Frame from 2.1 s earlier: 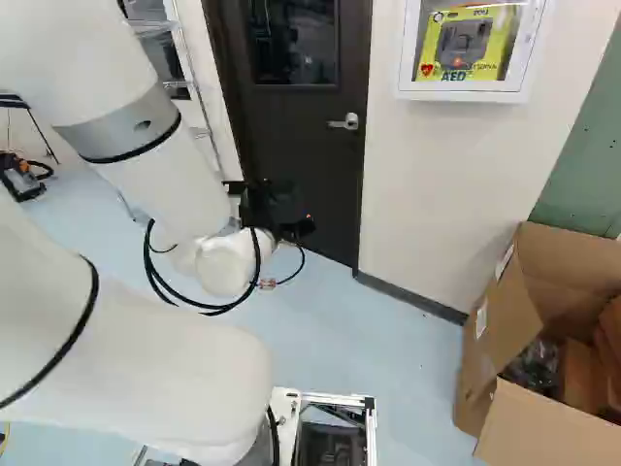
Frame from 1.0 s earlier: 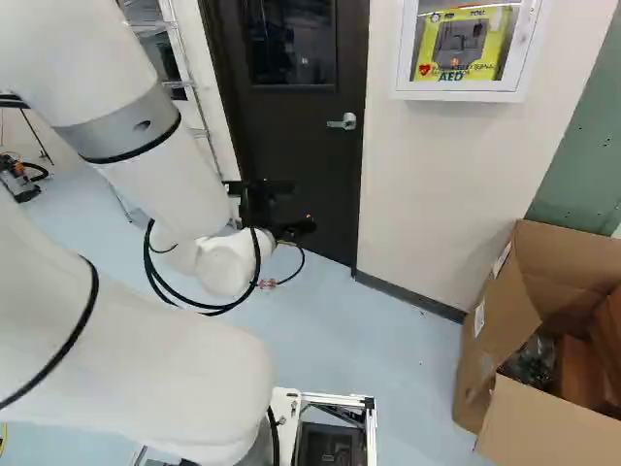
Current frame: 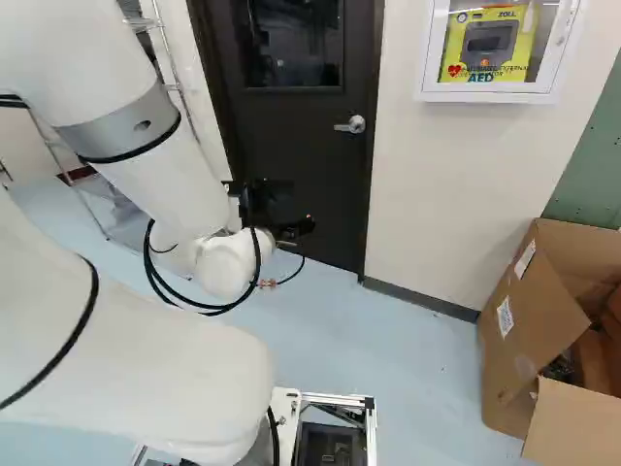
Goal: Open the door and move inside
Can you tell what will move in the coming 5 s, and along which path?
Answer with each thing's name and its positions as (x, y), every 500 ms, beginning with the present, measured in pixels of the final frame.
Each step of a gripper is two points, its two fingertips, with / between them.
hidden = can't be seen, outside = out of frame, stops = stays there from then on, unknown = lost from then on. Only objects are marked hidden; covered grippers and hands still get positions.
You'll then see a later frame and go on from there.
dark door with window and lever handle: (294, 124) (277, 127) (260, 129) (240, 133) (215, 140) (189, 146) stops
black two-finger gripper: (247, 197)/(289, 199) (247, 197)/(289, 199) (247, 197)/(289, 199) (247, 197)/(289, 199) (247, 197)/(289, 199) (247, 197)/(289, 199) (248, 195)/(290, 197) (250, 190)/(291, 191) (250, 176)/(291, 177) (248, 163)/(288, 163) (244, 157)/(280, 153)

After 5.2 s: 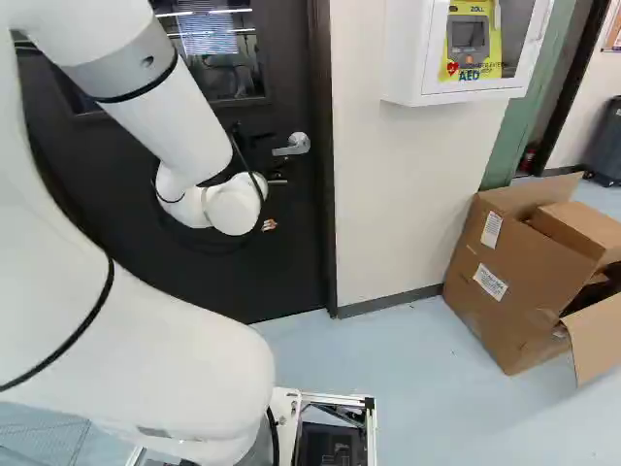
black two-finger gripper: (242, 154)/(278, 149) (244, 146)/(277, 139) (251, 141)/(278, 134) (260, 139)/(278, 134) (267, 140)/(276, 138) (272, 145)/(278, 143) (275, 152)/(281, 150) (276, 160)/(282, 158) (277, 164)/(282, 162) stops

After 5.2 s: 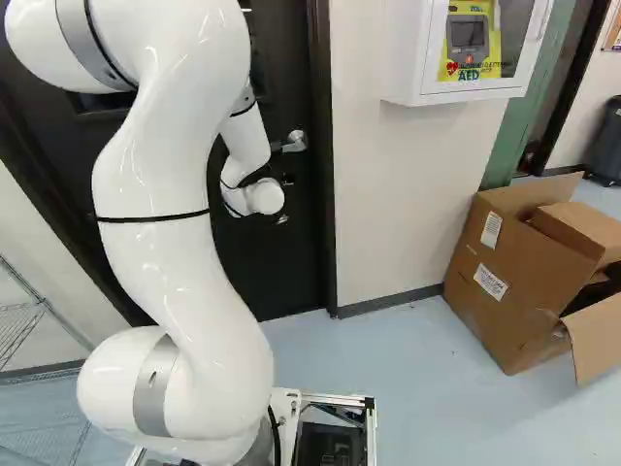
black two-finger gripper: (278, 166)/(284, 164) (281, 165)/(287, 163) (283, 163)/(289, 161) (284, 161)/(290, 159) (284, 161)/(290, 159) (281, 161)/(287, 159) (272, 161)/(278, 159) (261, 162)/(267, 160) (252, 162)/(257, 160) (245, 163)/(251, 161) (239, 163)/(245, 161)

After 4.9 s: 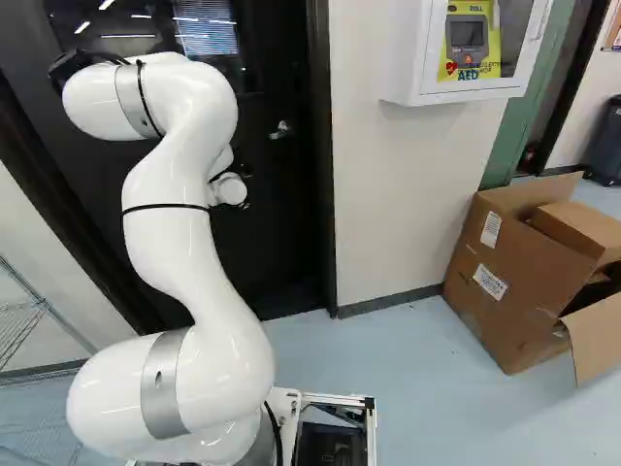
dark door with window and lever handle: (175, 141) (171, 139) (169, 138) (169, 138) (169, 138) (169, 138) (169, 138) (169, 138) (168, 139) (165, 141) (160, 146)

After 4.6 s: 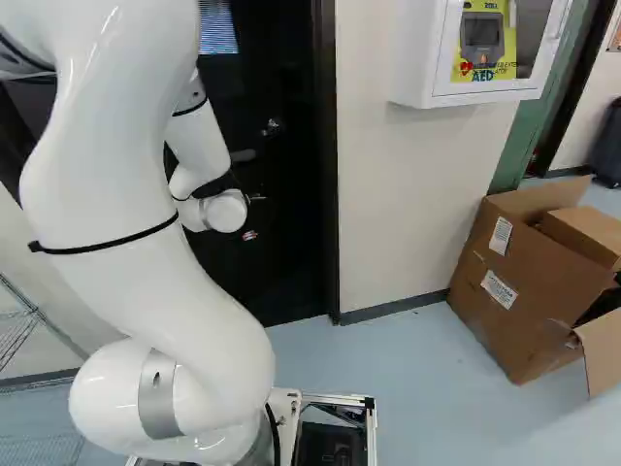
dark door with window and lever handle: (165, 142) (158, 147) (144, 152) (131, 161) (130, 166) (136, 169) (138, 169) (139, 169) (139, 169) (137, 168) (133, 168)
black two-finger gripper: (248, 170)/(254, 168) (248, 170)/(254, 168) (248, 170)/(254, 168) (248, 170)/(254, 168) (248, 170)/(254, 168) (248, 170)/(254, 168) (248, 170)/(254, 168) (245, 169)/(251, 167) (239, 169)/(245, 167) (230, 169)/(236, 167) (221, 169)/(227, 167)

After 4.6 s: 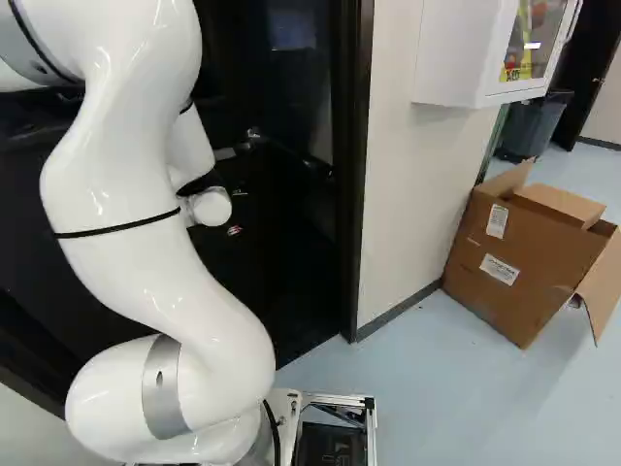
dark door with window and lever handle: (137, 168) (132, 167) (127, 167) (119, 166) (111, 166) (101, 167) (93, 169) (83, 173) (74, 177) (70, 179) (69, 180)
black two-finger gripper: (228, 169)/(234, 167) (219, 169)/(225, 167) (209, 169)/(215, 167) (197, 169)/(202, 167) (185, 170)/(191, 168) (173, 171)/(178, 169) (159, 173)/(165, 171) (145, 175)/(150, 173) (132, 177)/(138, 175) (126, 178)/(132, 176) (126, 178)/(132, 176)

